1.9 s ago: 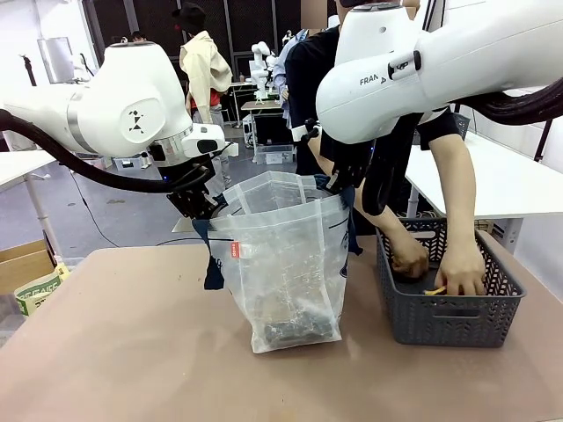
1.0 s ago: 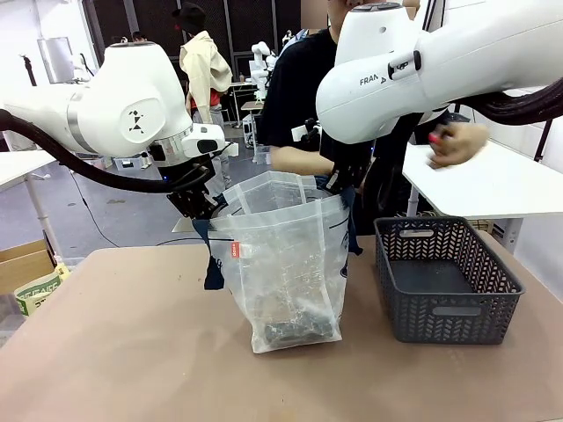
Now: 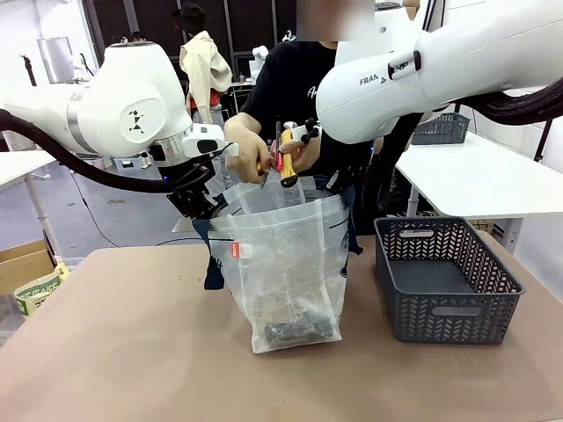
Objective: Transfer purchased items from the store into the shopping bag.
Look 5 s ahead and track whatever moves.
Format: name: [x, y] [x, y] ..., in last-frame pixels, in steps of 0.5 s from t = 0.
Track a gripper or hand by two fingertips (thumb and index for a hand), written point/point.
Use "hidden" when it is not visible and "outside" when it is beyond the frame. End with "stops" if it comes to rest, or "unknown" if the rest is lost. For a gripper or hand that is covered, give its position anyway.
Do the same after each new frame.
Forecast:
dark gray plastic basket: [448, 280] [448, 280] [448, 280] [448, 280] [448, 280] [448, 280] [448, 280] [447, 277] [447, 269] [455, 201] [467, 165]
red and white packaged item: [277, 154] [275, 168] hidden hidden hidden hidden hidden hidden hidden hidden hidden
small yellow and black tool: [261, 171] [258, 199] hidden hidden hidden hidden hidden hidden hidden hidden hidden
hand on the left: [267, 169]/[258, 180] [262, 195]/[249, 211] [274, 197]/[263, 212] [285, 200]/[277, 213] [295, 201]/[289, 214] outside outside outside outside outside [422, 153]/[435, 172]
hand on the right: [281, 149]/[293, 167] [281, 157]/[281, 201] [313, 180]/[314, 212] [345, 203]/[347, 223] [372, 221]/[376, 231] [382, 217]/[387, 229] [391, 213]/[398, 227] [402, 210]/[408, 225] [415, 207]/[418, 224] [410, 165]/[416, 179] [415, 145]/[422, 152]
robot's left gripper: [208, 234]/[207, 234] [208, 235]/[207, 234] [208, 235]/[207, 234] [208, 235]/[207, 234] [208, 235]/[207, 234] [208, 235]/[207, 234] [208, 235]/[207, 234] [216, 230]/[216, 230] [239, 221]/[238, 221] [250, 215]/[250, 214] [243, 217]/[243, 217]
robot's right gripper: [341, 209]/[341, 210] [341, 209]/[341, 210] [341, 209]/[341, 210] [341, 209]/[341, 210] [341, 209]/[341, 210] [341, 209]/[341, 210] [341, 209]/[341, 210] [337, 211]/[337, 211] [331, 217]/[330, 217] stops

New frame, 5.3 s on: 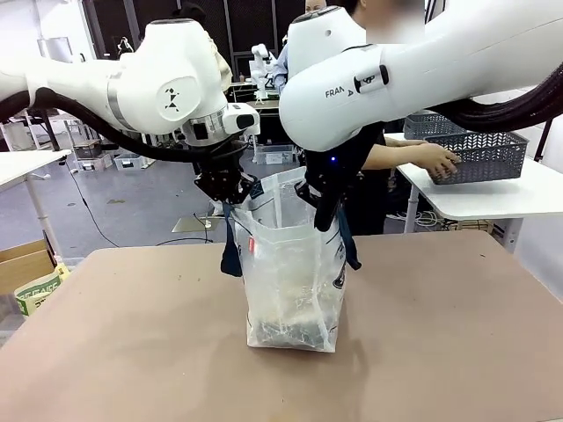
dark gray plastic basket: [475, 157] [496, 163] stops
dark gray plastic basket: [436, 128] [436, 128] [436, 128] [436, 128] [436, 128] [436, 128] [436, 128] [436, 128] [429, 137] [451, 143] [465, 147]
hand on the left: [447, 151]/[461, 161] [477, 151]/[492, 163] [475, 153]/[486, 163] [410, 214]/[408, 227] [393, 232]/[387, 245] [393, 234]/[387, 247] [393, 236]/[386, 249] [392, 236]/[385, 249] [385, 236]/[378, 250] [381, 236]/[374, 250] [375, 236]/[369, 250]
hand on the right: [426, 142]/[435, 147] outside [452, 144]/[449, 153] outside outside outside outside [424, 120]/[421, 129] [422, 128]/[421, 138] [440, 133]/[438, 144] [452, 137]/[449, 148]
robot's left gripper: [238, 216]/[237, 216] [241, 214]/[240, 214] [244, 214]/[243, 214] [245, 212]/[245, 212] [248, 213]/[248, 213] [265, 214]/[265, 214] [273, 213]/[272, 213] [273, 214]/[272, 214] [274, 214]/[274, 214] [275, 214]/[274, 214] [279, 217]/[278, 217]
robot's right gripper: [332, 219]/[332, 219] [336, 218]/[335, 218] [325, 222]/[324, 222] [327, 228]/[327, 228] [326, 223]/[326, 223] [315, 221]/[314, 221] [312, 222]/[312, 222] [312, 220]/[312, 220] stops

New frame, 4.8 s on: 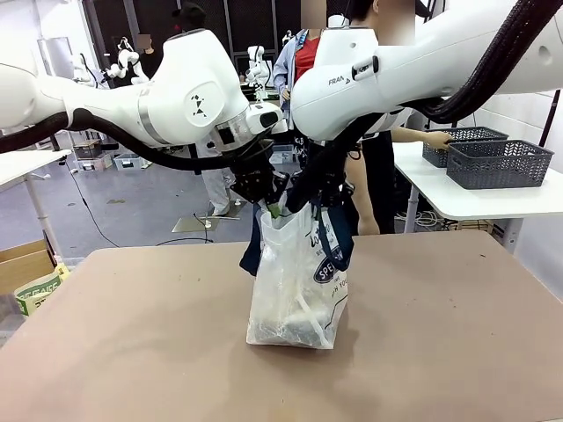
hand on the left: [378, 236]/[371, 250] [379, 235]/[373, 249] [386, 234]/[380, 248] [389, 234]/[383, 247] [385, 235]/[379, 248] [382, 236]/[375, 249] [387, 236]/[380, 250] [399, 238]/[392, 251] outside outside outside
robot's left gripper: [277, 216]/[276, 216] [289, 217]/[279, 217] [304, 212]/[278, 215] [313, 207]/[279, 214] [314, 202]/[282, 211] [314, 212]/[281, 218] [311, 225]/[278, 224] [299, 226]/[280, 223] [292, 225]/[289, 225] stops
robot's right gripper: [316, 219]/[316, 219] [315, 218]/[315, 218] [315, 218]/[315, 218] [314, 219]/[314, 219] [311, 223]/[310, 223] [307, 224]/[306, 224] stops

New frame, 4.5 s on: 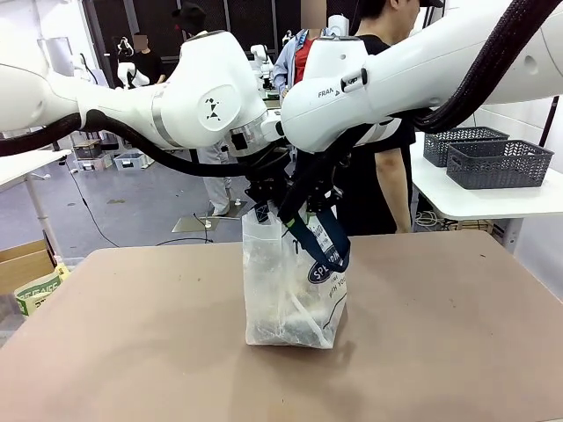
translucent shopping bag with navy handles: [295, 269] [295, 268] [295, 267] [296, 266] [296, 266] [296, 266] [296, 266] [296, 266] [296, 266] [290, 261] [264, 232]
robot's left gripper: [291, 225]/[290, 225] [290, 225]/[290, 225] [290, 225]/[290, 225] [291, 225]/[290, 225] [291, 225]/[290, 225] [291, 225]/[290, 225] [291, 225]/[290, 225] [291, 225]/[290, 225] [291, 225]/[290, 225] [288, 226]/[287, 226] [269, 196]/[268, 196]
robot's right gripper: [304, 223]/[304, 223] [306, 223]/[303, 222] [318, 215]/[294, 206] [340, 207]/[304, 189] [352, 194]/[317, 174] [382, 182]/[344, 165] [383, 183]/[344, 166] [384, 183]/[348, 167] [420, 188]/[398, 179] [427, 194]/[409, 191] [426, 191]/[408, 188]

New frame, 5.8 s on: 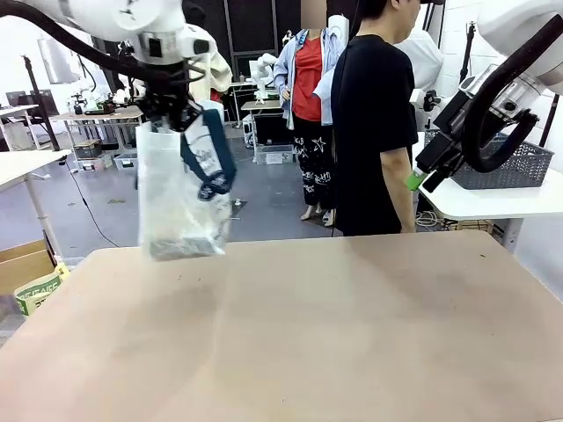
translucent shopping bag with navy handles: [185, 184] [136, 191] [112, 216] [94, 237] [96, 244] [97, 250] [99, 254] [99, 254] [99, 254] [102, 255] [105, 257]
robot's left gripper: [178, 145]/[177, 145] [113, 151]/[112, 151] [77, 180]/[76, 180] [84, 206]/[83, 205] [89, 219]/[88, 219] [93, 222]/[92, 222] [92, 222]/[91, 222] [92, 222]/[91, 222] [94, 222]/[91, 222] [102, 218]/[79, 215] [111, 209]/[71, 202]
robot's right gripper: [427, 191]/[408, 188] [427, 191]/[408, 188] [427, 191]/[408, 188] [426, 191]/[408, 188] [426, 191]/[408, 188] [426, 191]/[408, 188] [416, 176]/[403, 176] [413, 182]/[405, 185] stops

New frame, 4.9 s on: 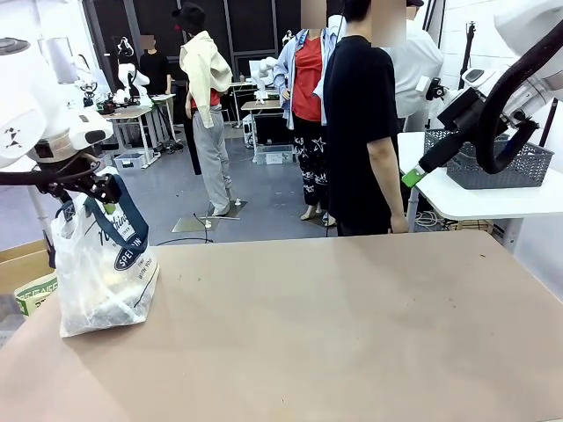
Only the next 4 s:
hand on the left: [408, 235]/[402, 247] [408, 235]/[402, 247] [409, 234]/[403, 246] [410, 234]/[404, 246] [410, 234]/[404, 246] [410, 234]/[404, 246] [406, 235]/[400, 247] [397, 236]/[391, 248] [388, 236]/[382, 248]
robot's left gripper: [109, 212]/[72, 205] [119, 187]/[78, 177] [162, 183]/[134, 168] [187, 189]/[172, 173] [189, 192]/[178, 177] stops

